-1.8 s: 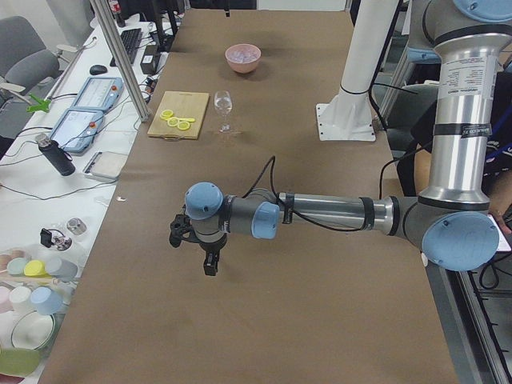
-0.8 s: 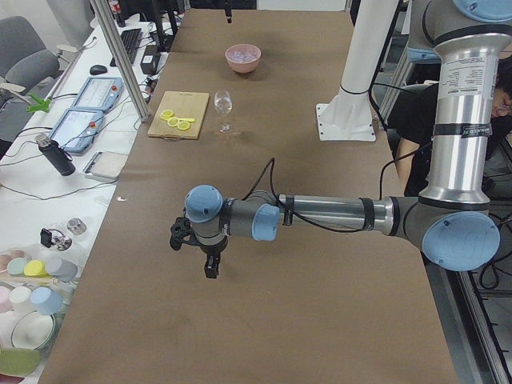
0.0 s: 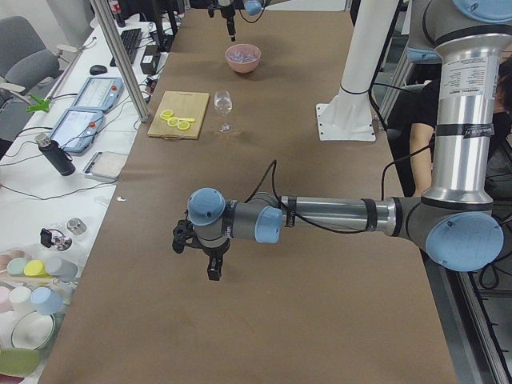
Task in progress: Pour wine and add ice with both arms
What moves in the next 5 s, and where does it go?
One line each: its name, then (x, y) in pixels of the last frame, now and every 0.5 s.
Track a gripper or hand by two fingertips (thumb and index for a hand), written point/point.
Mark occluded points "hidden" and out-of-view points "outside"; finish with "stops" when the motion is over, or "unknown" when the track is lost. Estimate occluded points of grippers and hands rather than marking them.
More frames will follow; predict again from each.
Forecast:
robot's left gripper: (218, 275)/(223, 247) (217, 270)/(220, 242) (213, 267)/(214, 238) (218, 270)/(218, 240) (219, 256)/(221, 228) (222, 249)/(222, 222) (220, 254)/(220, 228) (219, 250)/(217, 225) (216, 249)/(215, 225) (215, 254)/(214, 231) (215, 257)/(214, 235)
robot's right gripper: (236, 43)/(236, 36) (242, 50)/(242, 42) (245, 56)/(245, 48) (244, 59)/(244, 51) (241, 59)/(240, 53) (239, 59)/(239, 54) (238, 56)/(238, 56) (236, 53)/(236, 53) (237, 55)/(237, 52) (241, 57)/(241, 49) (243, 60)/(243, 54)

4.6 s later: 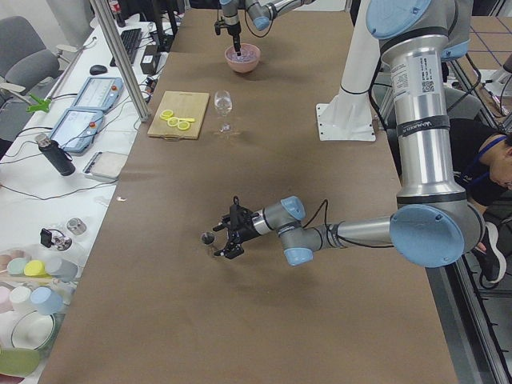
steel jigger: (210, 244) (210, 244) (210, 244) (210, 244) (210, 244) (210, 244) (210, 244) (210, 244) (207, 242) (203, 239) (198, 231)
human hand: (485, 248)/(482, 253) (484, 247)/(480, 252) (481, 246)/(476, 251) (477, 243)/(473, 250) (472, 241)/(469, 249) (467, 238)/(466, 248) (463, 237)/(464, 248) stops
robot's left gripper: (215, 254)/(214, 232) (214, 258)/(214, 236) (214, 258)/(213, 236) (212, 258)/(211, 238) (211, 258)/(210, 240) (208, 254)/(208, 239) (207, 256)/(206, 242) (205, 255)/(204, 244) (202, 252)/(202, 244) (200, 248)/(200, 244) (197, 243)/(197, 238)

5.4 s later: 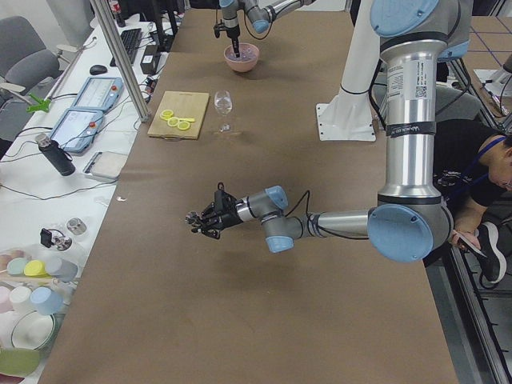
steel jigger: (194, 222) (191, 192) (187, 162) (188, 135) (202, 119) (215, 102) (221, 102) (223, 98) stops
clear ice cube: (238, 57) (236, 50) (233, 44) (231, 39) (228, 38) (226, 38) stops
robot's left gripper: (192, 230)/(192, 226) (187, 207)/(188, 203) (179, 172)/(180, 169) (177, 137)/(178, 135) (189, 119)/(190, 118) (206, 108)/(207, 107) (212, 107)/(213, 106) (214, 103)/(215, 103) (214, 103)/(215, 103) (216, 103)/(217, 103) (219, 103)/(220, 103)
robot's right gripper: (240, 59)/(240, 56) (238, 54)/(238, 52) (235, 46)/(235, 44) (230, 39)/(231, 37) (227, 37)/(227, 36) (227, 39)/(227, 37) stops

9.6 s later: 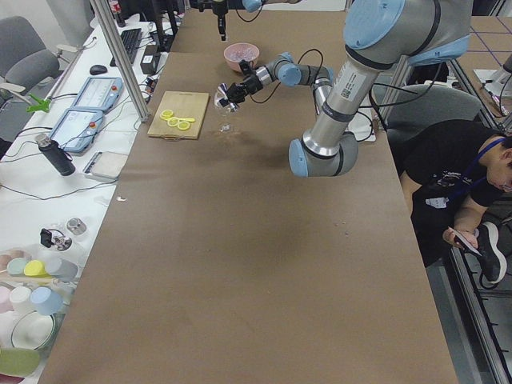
steel jigger: (228, 97) (228, 95) (225, 87) (213, 104) (199, 128) (185, 151) (185, 193) (190, 223) (195, 238) (202, 238) (209, 238)
clear ice cube: (223, 41) (223, 41) (223, 41) (220, 53) (217, 67) (214, 82) (215, 92) (217, 96) (218, 97) (220, 102) (223, 107)
robot's left gripper: (221, 105)/(222, 107) (220, 103)/(222, 105) (218, 95)/(219, 96) (206, 93)/(207, 93) (183, 113)/(184, 111) (170, 155)/(171, 152) (176, 202)/(177, 198) (182, 236)/(182, 231) (188, 247)/(189, 242) (200, 245)/(200, 241) (203, 246)/(203, 241)
robot's right gripper: (225, 42)/(225, 40) (225, 42)/(225, 40) (225, 42)/(225, 40) (220, 48)/(221, 46) (214, 65)/(215, 63) (212, 83)/(213, 81) (215, 95)/(216, 93) (217, 99)/(219, 97) (217, 98)/(219, 96) (215, 93)/(221, 86) (206, 70)/(211, 63)

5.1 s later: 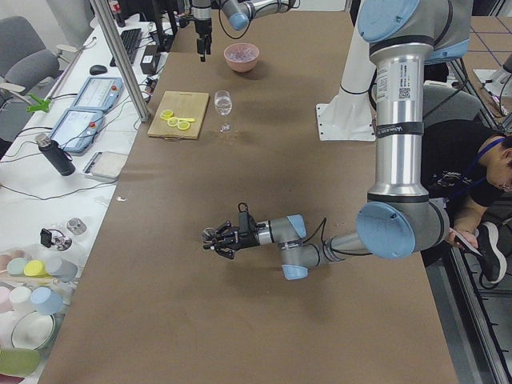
robot's right gripper: (204, 65)/(209, 58) (205, 46)/(208, 38) (215, 30)/(218, 23) (221, 24)/(223, 17) (221, 19)/(224, 13) (220, 13)/(222, 7) (220, 10)/(222, 5) stops

